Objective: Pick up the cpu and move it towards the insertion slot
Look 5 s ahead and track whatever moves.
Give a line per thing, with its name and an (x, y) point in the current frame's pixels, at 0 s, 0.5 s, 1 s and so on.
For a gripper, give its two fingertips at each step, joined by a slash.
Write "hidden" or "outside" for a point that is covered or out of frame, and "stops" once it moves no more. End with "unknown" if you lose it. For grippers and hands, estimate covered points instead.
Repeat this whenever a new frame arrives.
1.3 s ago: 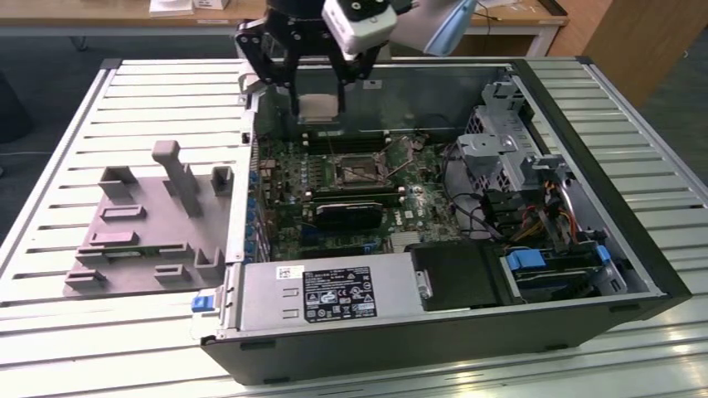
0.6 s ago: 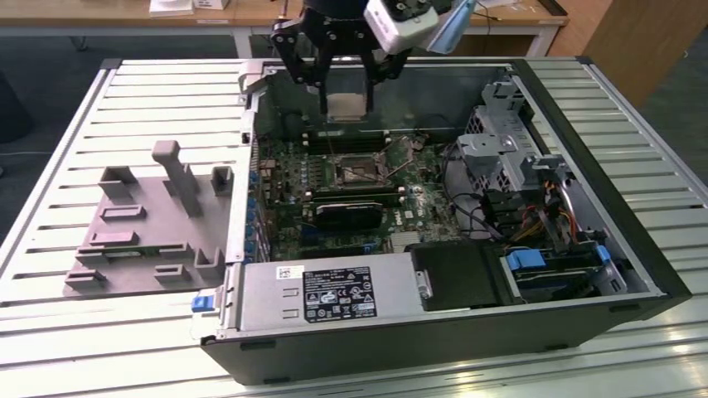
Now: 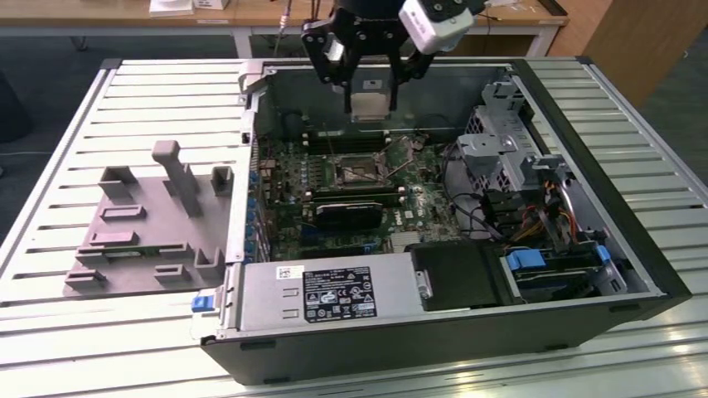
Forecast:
silver square CPU: (370, 106) (383, 105) (390, 103) (392, 99) (390, 95) (388, 91) (385, 86) (384, 82) (382, 80) stops
gripper: (392, 114)/(354, 116) (407, 114)/(370, 115) (412, 112)/(376, 114) (412, 108)/(377, 110) (410, 103)/(376, 104) (408, 97)/(374, 99) (406, 93)/(372, 94) (403, 90)/(371, 91) (402, 88)/(370, 90) (399, 85)/(368, 87) (398, 82)/(367, 84)

